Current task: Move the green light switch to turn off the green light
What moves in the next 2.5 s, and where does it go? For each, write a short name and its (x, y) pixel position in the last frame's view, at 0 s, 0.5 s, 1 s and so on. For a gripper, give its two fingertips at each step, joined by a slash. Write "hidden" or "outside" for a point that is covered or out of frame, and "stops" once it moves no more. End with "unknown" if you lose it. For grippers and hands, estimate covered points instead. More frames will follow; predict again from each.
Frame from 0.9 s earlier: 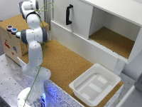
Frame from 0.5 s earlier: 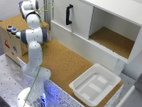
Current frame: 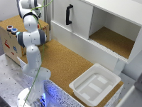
gripper: (38, 19)/(31, 18) (33, 20)/(25, 19) (25, 22)/(16, 22) (19, 26)/(13, 25) (18, 28)/(17, 28) (19, 29)/(19, 29)

